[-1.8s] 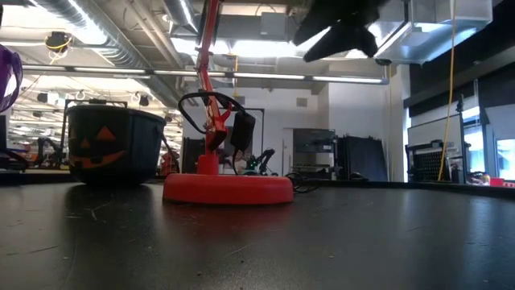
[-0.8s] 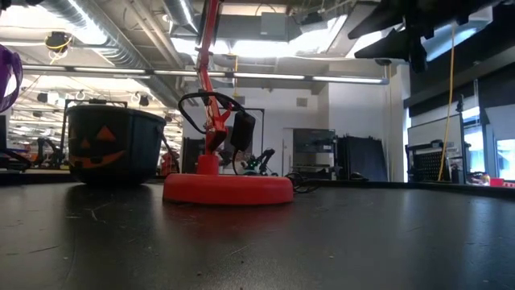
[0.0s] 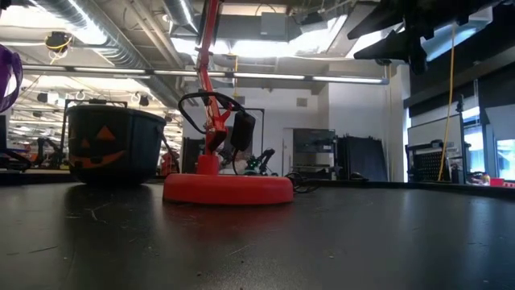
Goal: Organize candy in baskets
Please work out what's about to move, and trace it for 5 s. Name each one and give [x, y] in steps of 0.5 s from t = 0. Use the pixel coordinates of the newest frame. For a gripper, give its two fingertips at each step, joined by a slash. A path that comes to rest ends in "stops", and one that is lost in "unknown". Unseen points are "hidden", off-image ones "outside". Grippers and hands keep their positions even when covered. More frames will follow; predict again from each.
right gripper: [348, 38]/[354, 57] [348, 38]/[354, 57] [348, 38]/[354, 57] [348, 38]/[354, 57] [348, 38]/[354, 57] [348, 38]/[354, 58] [348, 39]/[353, 57] [347, 36]/[351, 49] [344, 14]/[344, 19] outside outside

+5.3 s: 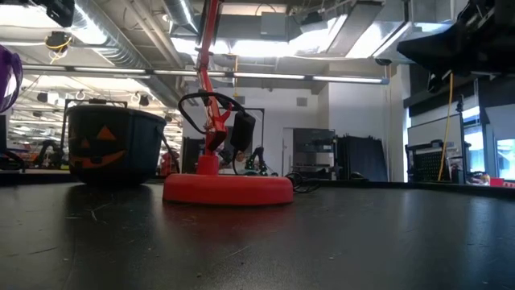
left gripper: outside outside outside outside [115, 11]/[116, 15] [117, 9]/[118, 14] [116, 5]/[118, 10] [127, 23]/[128, 28] [130, 22]/[130, 27] stops
right gripper: [398, 45]/[398, 49] [405, 25]/[404, 29] [405, 33]/[404, 38] [404, 43]/[403, 48] [403, 43]/[402, 48] [399, 53]/[399, 57] [394, 73]/[394, 77] [394, 76]/[393, 81] [396, 68]/[395, 73] [398, 72]/[398, 76] [399, 87]/[400, 92]

